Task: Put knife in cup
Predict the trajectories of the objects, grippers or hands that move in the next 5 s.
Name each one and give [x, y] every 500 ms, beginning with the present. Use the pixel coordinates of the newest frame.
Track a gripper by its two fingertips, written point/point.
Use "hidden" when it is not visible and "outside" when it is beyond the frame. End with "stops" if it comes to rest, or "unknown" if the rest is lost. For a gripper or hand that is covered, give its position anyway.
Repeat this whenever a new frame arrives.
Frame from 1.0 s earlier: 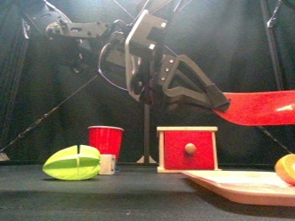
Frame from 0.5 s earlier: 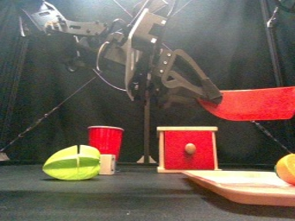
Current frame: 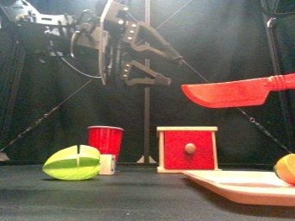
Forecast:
red plastic knife: [251, 92] [224, 83] [199, 74] [176, 61] [159, 66] [146, 80] [134, 93] [126, 103] [123, 109] [121, 113] [121, 117]
left gripper: [182, 61]/[170, 83] [139, 74]/[128, 89] [99, 90]/[89, 99] [84, 94]/[74, 104] [77, 101]/[68, 112] [73, 114]/[62, 123] [72, 115]/[61, 125] stops
right gripper: outside outside [224, 68]/[227, 65] [198, 54]/[201, 52] [181, 57]/[184, 54] [165, 67]/[168, 64] [152, 77]/[154, 74] [142, 88]/[145, 85] [138, 94]/[141, 91] [135, 97]/[139, 93] [133, 98]/[142, 92]

